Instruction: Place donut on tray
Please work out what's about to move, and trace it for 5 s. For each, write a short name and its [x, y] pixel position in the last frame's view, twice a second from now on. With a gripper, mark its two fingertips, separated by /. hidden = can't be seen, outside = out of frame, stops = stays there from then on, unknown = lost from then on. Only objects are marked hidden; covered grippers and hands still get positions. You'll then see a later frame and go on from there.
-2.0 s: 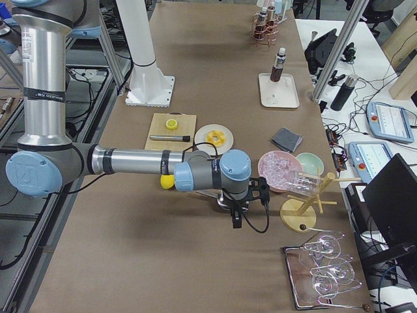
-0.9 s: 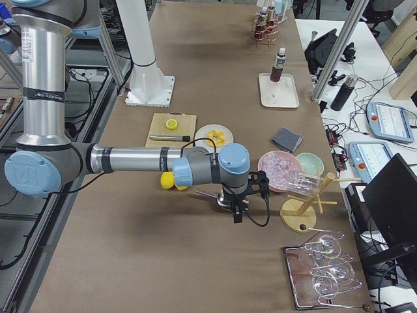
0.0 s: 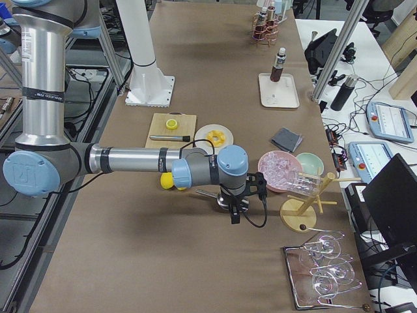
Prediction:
white round plate: [214, 140] [214, 140] [214, 140] [214, 140] [214, 140] [214, 140] [214, 140] [214, 140] [215, 139] [218, 137] [224, 132]
yellow glazed donut: [216, 138] [216, 138] [216, 138] [216, 138] hidden hidden hidden hidden hidden hidden [228, 132]
black two-finger gripper: [235, 223]/[235, 216] [235, 223]/[235, 216] [234, 224]/[234, 216] [238, 212]/[238, 205] [237, 195]/[238, 189] [232, 175]/[233, 170] [226, 163]/[228, 158] [221, 162]/[222, 157] [217, 160]/[218, 155] [218, 156]/[219, 151] [220, 150]/[222, 146]

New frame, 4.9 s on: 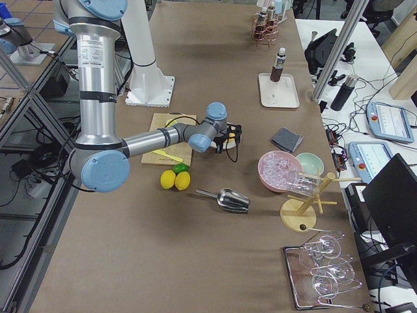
white round plate: [221, 135] [236, 120] [251, 105] [267, 93] [279, 87] [283, 87] [281, 88] [279, 90] stops
yellow glazed donut: [225, 134] [240, 119] [254, 105] [271, 94] [282, 89] [285, 89] [284, 90] stops
black two-finger gripper: [218, 153]/[220, 149] [228, 136]/[230, 133] [239, 120]/[241, 117] [253, 105]/[255, 101] [262, 96]/[264, 93] [265, 95]/[267, 92] [264, 96]/[266, 91] [263, 96]/[265, 91] [263, 104]/[265, 99] [262, 124]/[264, 119] [254, 165]/[255, 159]

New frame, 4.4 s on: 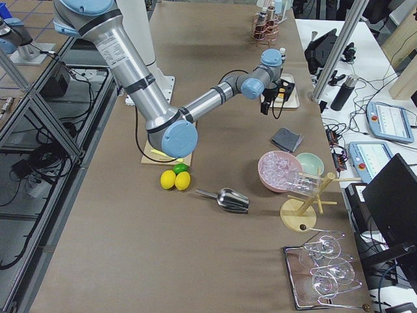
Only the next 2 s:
black two-finger gripper: [264, 114]/[267, 110] [256, 155]/[257, 149] [247, 195]/[248, 189] [240, 233]/[240, 225] [241, 234]/[241, 227]

